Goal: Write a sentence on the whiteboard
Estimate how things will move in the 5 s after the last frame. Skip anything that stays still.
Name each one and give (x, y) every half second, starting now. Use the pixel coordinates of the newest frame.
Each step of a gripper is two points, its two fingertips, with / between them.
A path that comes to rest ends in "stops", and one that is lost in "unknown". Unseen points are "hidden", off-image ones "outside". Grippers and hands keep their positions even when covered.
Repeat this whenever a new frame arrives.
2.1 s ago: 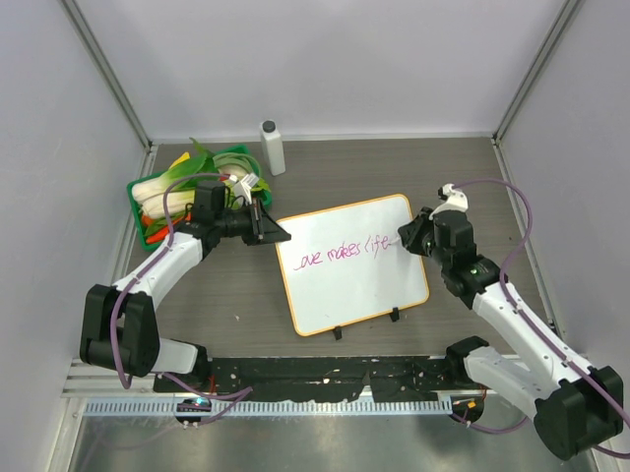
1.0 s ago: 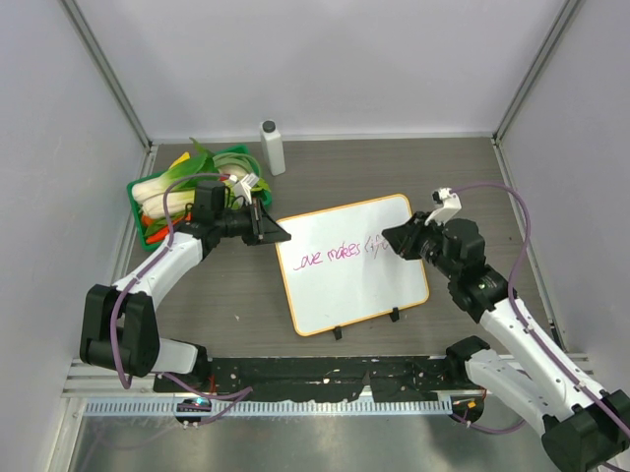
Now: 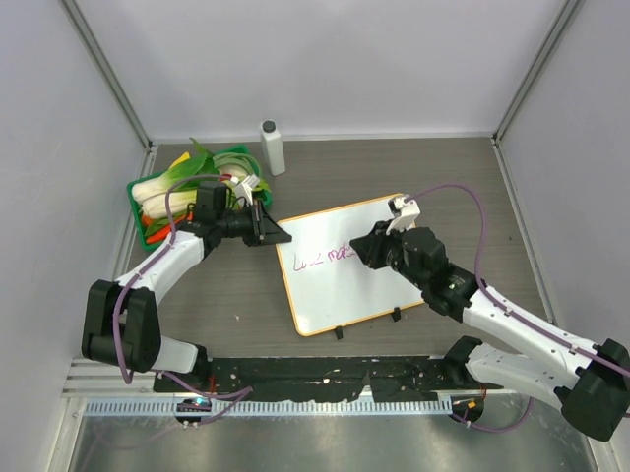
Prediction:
pink marker: (372, 249) (367, 252) (357, 259) (347, 262) (341, 265) (340, 267) (338, 269) stops
robot's right gripper: (352, 242)/(356, 241) (348, 245)/(352, 244) (337, 253)/(341, 252) (328, 255)/(332, 254) (322, 262)/(326, 260) (320, 263)/(324, 261) (318, 267)/(322, 265) stops

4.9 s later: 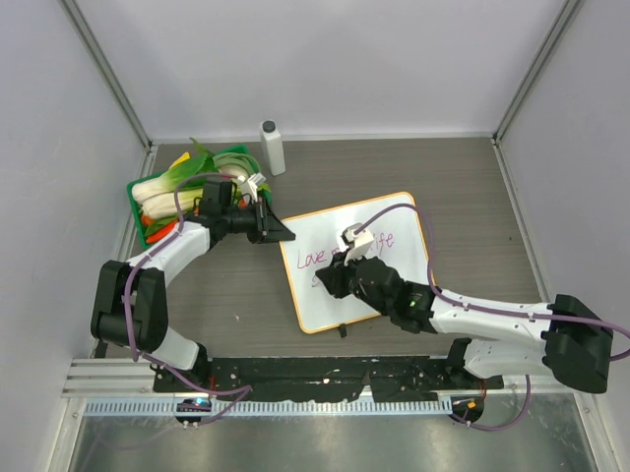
pink marker: (337, 275) (340, 268) (343, 266) (344, 268) (346, 271) (348, 268) (348, 265) stops
robot's right gripper: (318, 272)/(322, 270) (323, 259)/(327, 258) (325, 261)/(330, 260) (327, 264)/(331, 262) (328, 269)/(332, 267) (331, 264)/(335, 262) (330, 260)/(335, 259) (331, 265)/(336, 263) (333, 267)/(337, 266) (336, 263)/(341, 262) (337, 258)/(341, 257)

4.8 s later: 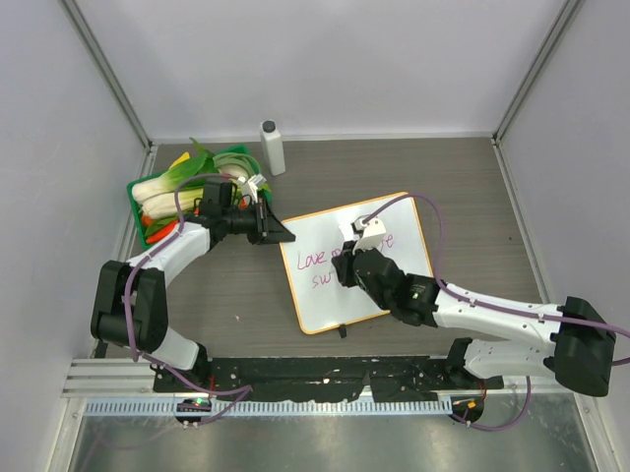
pink marker: (350, 264) (352, 265) (354, 266) (354, 266) (359, 262) (356, 263) (354, 266) (355, 268) (359, 268) (365, 265) (366, 261)
robot's right gripper: (335, 258)/(340, 257) (342, 257)/(346, 256) (338, 262)/(342, 261) (338, 263)/(343, 261) (344, 257)/(349, 256) (339, 258)/(344, 257) (337, 263)/(341, 262) (339, 264)/(344, 263) (344, 265)/(348, 264) (350, 262)/(354, 261) (352, 255)/(356, 254)

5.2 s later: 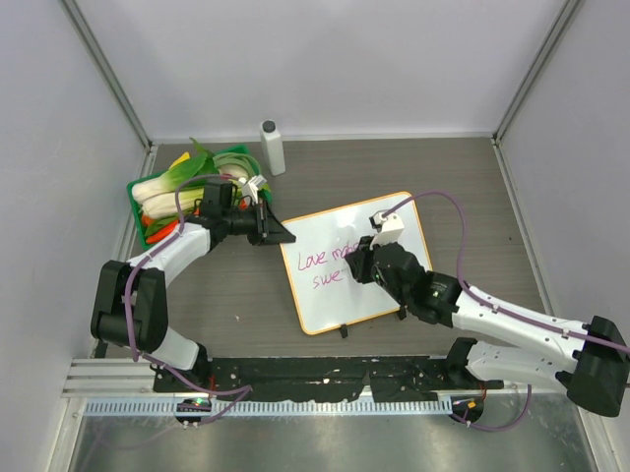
pink marker: (364, 261) (365, 265) (368, 263) (369, 259) (365, 260) (367, 265) (372, 265) (377, 263) (377, 256) stops
robot's right gripper: (348, 256)/(352, 256) (349, 262)/(354, 261) (352, 259)/(357, 259) (354, 253)/(359, 253) (349, 258)/(354, 257) (351, 262)/(356, 261) (356, 262)/(360, 261) (360, 260)/(365, 259) (361, 250)/(365, 250) stops

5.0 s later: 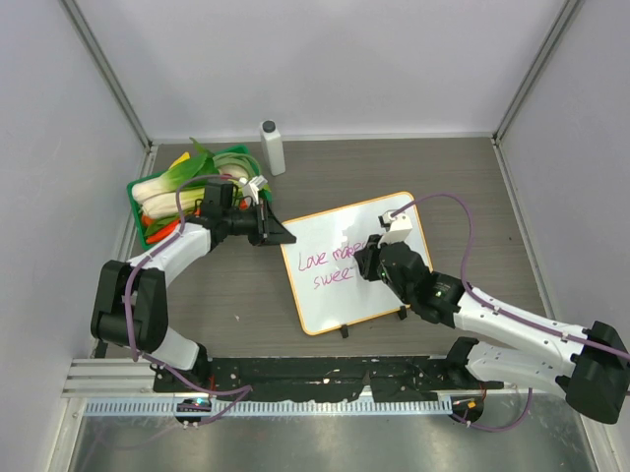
pink marker: (373, 259) (378, 259) (383, 258) (379, 255) (378, 257) (379, 261) (381, 263) (384, 264) (388, 257) stops
robot's right gripper: (358, 253)/(362, 253) (362, 253)/(367, 253) (369, 253)/(374, 253) (362, 248)/(367, 247) (362, 252)/(367, 252) (361, 257)/(366, 256) (363, 260)/(368, 260) (368, 260)/(372, 260) (372, 252)/(377, 252) stops

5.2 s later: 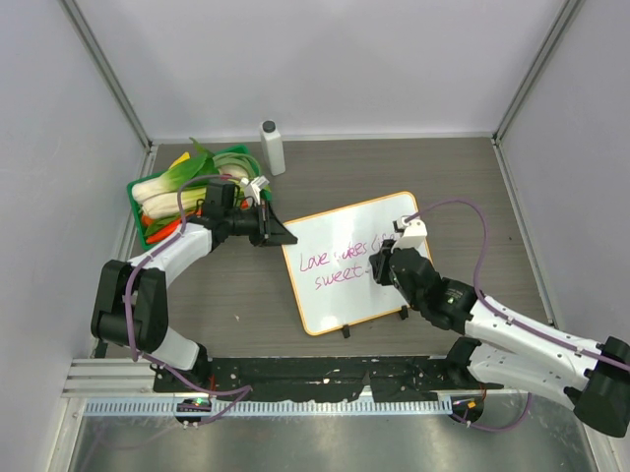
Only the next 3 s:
pink marker: (388, 263) (393, 262) (397, 280) (401, 302) (406, 321) (406, 327) (406, 328)
robot's left gripper: (294, 242)/(296, 241) (294, 242)/(296, 241) (291, 242)/(296, 241) (272, 241)/(293, 236) (260, 220)/(285, 217) (253, 211)/(279, 208) (245, 213)/(274, 209)
robot's right gripper: (373, 257)/(378, 257) (378, 254)/(383, 254) (379, 262)/(384, 262) (384, 295)/(388, 296) (396, 322)/(401, 326) (397, 318)/(416, 335) (375, 282)/(403, 290)

